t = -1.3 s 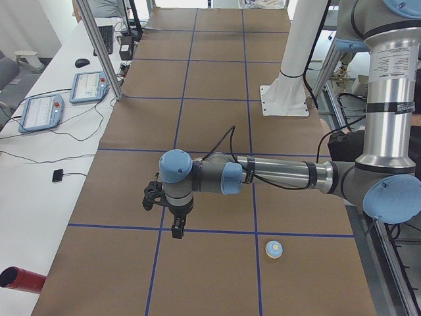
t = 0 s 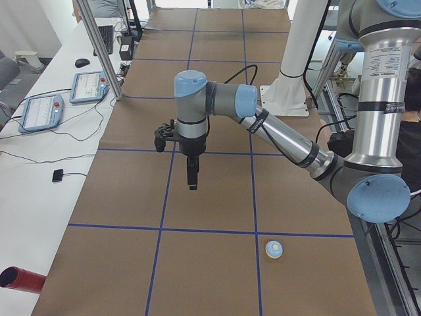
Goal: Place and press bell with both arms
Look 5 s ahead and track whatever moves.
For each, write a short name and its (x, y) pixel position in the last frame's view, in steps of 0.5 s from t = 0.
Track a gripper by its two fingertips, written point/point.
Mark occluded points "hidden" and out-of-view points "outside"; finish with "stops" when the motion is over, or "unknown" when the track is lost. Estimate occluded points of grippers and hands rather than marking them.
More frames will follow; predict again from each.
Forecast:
robot's left gripper: (193, 189)/(195, 170) (215, 174)/(208, 160) (235, 170)/(220, 161) (254, 182)/(234, 179) (272, 191)/(250, 192) (282, 205)/(260, 208) (286, 222)/(265, 224) (288, 236)/(267, 238) (289, 246)/(268, 247) (289, 249)/(267, 251) (290, 253)/(268, 254)

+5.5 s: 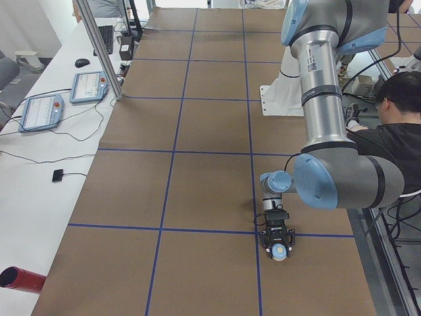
light blue call bell: (279, 251) (282, 258) (272, 257) (245, 244) (195, 211) (159, 165) (158, 119) (171, 92) (173, 89) (175, 87) (177, 90)
robot's left gripper: (288, 257)/(271, 258) (288, 262)/(272, 262) (293, 269)/(275, 270) (242, 251)/(226, 249) (188, 212)/(177, 206) (149, 168)/(146, 159) (146, 125)/(148, 116) (166, 97)/(170, 89) (167, 89)/(170, 82) (174, 92)/(177, 85) (175, 94)/(178, 87)

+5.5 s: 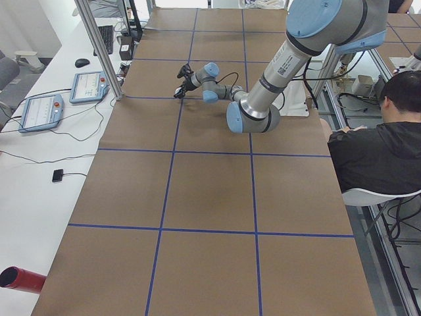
light blue call bell: (179, 92) (180, 93) (182, 94) (184, 96) stops
robot's left gripper: (175, 97)/(178, 91) (176, 97)/(179, 90) (177, 97)/(180, 91) (177, 98)/(180, 90) (175, 94)/(180, 84) (162, 90)/(167, 81) (148, 106)/(155, 97) (139, 140)/(148, 128) (141, 160)/(153, 148) (154, 181)/(167, 168) (160, 188)/(173, 174)
robot's right gripper: (208, 5)/(208, 1) (208, 5)/(208, 1) (208, 5)/(208, 1) (208, 5)/(208, 1) (207, 5)/(207, 1) (206, 7)/(205, 3) (190, 18)/(190, 14) (181, 36)/(183, 31) (183, 50)/(186, 44) (182, 66)/(186, 61) (180, 78)/(181, 76)

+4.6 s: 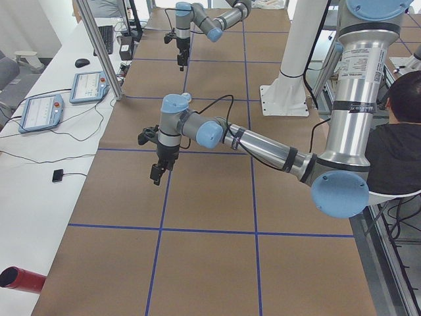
robot's left gripper: (157, 183)/(169, 170) (160, 188)/(173, 175) (161, 189)/(173, 175) (161, 190)/(173, 176) (161, 190)/(173, 177) (161, 191)/(173, 177) (161, 191)/(173, 178) (162, 191)/(173, 177) (168, 201)/(179, 183) (179, 220)/(189, 199) (183, 222)/(193, 201)
robot's right gripper: (181, 69)/(185, 64) (181, 79)/(181, 78) (182, 86)/(182, 86) (183, 90)/(183, 90) (184, 92)/(184, 92) (185, 93)/(185, 93) (183, 92)/(183, 92) (178, 77)/(180, 73) (180, 52)/(181, 45) (190, 31)/(189, 24) (202, 11)/(200, 6)

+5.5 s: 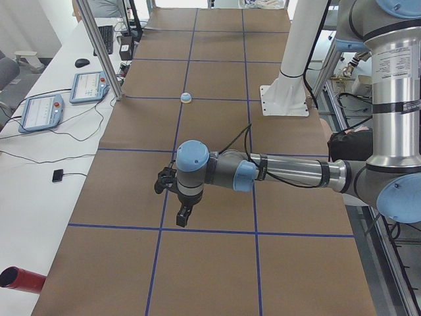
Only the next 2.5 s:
robot's left gripper: (184, 223)/(194, 202) (188, 229)/(196, 207) (193, 237)/(200, 213) stops

